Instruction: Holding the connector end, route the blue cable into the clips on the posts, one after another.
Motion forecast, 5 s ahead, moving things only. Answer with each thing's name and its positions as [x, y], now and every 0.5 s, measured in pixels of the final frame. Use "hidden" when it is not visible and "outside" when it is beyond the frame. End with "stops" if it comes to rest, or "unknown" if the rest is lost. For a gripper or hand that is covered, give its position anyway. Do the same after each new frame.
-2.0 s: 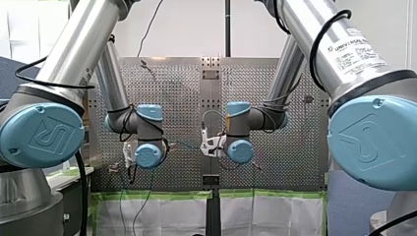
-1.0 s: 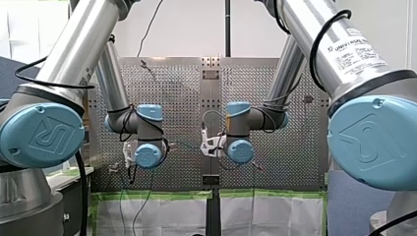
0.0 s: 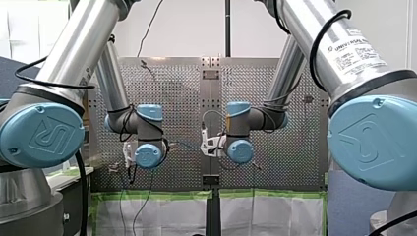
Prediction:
robot's left gripper: [164, 144] [164, 144] [164, 144] [164, 144] [164, 144] [164, 144] [164, 144] [164, 144] [161, 151] [165, 153] [164, 148]
robot's right gripper: [222, 140] [222, 140] [222, 140] [222, 140] [222, 140] [222, 140] [222, 140] [222, 140] [225, 146] [229, 154] [224, 141]

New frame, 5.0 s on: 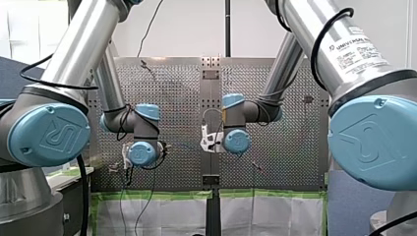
blue cable: [155, 175] [153, 165] [150, 155] [147, 145] [143, 135] [141, 132] [139, 129] [129, 127] [121, 126] [120, 129] [117, 132]
robot's left gripper: [164, 148] [159, 139] [157, 128] [159, 103] [153, 84] [150, 87] [144, 80] [138, 71] [135, 67] [132, 60] [130, 63]
robot's right gripper: [224, 141] [215, 114] [214, 107] [208, 104] [204, 93] [196, 81] [190, 70] [189, 65] [188, 60] stops

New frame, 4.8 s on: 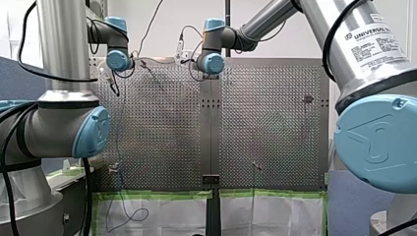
robot's right gripper: [189, 60] [190, 61] [190, 61] [190, 67] [189, 64] [190, 66] [191, 71] [194, 64] [197, 64] [200, 66] [200, 66]

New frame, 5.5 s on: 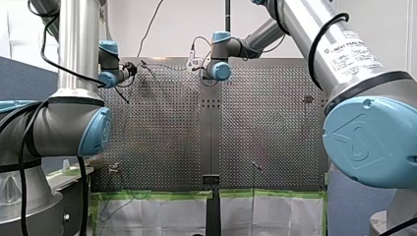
robot's left gripper: [136, 66] [131, 68] [133, 74] [135, 76] [137, 81] [137, 84] [137, 75] [143, 71] [146, 67] [139, 56] [142, 61]

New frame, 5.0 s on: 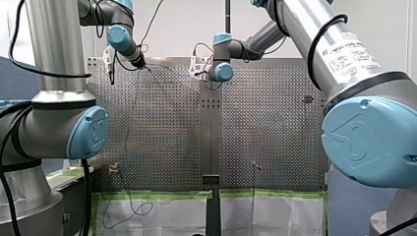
robot's left gripper: [142, 61] [142, 61] [141, 61] [141, 61] [145, 61] [150, 64] [152, 63] [155, 69] [155, 67] [160, 68] [161, 67]

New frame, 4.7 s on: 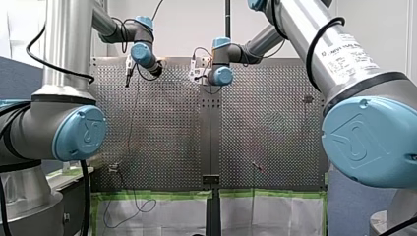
robot's left gripper: [160, 70] [161, 67] [160, 67] [159, 66] [158, 66] [158, 65] [161, 65] [162, 65] [167, 74] [175, 83] [182, 95]
robot's right gripper: [202, 79] [202, 79] [202, 79] [202, 79] [202, 80] [202, 80] [202, 80] [202, 80] [204, 85] [204, 90] [206, 96]

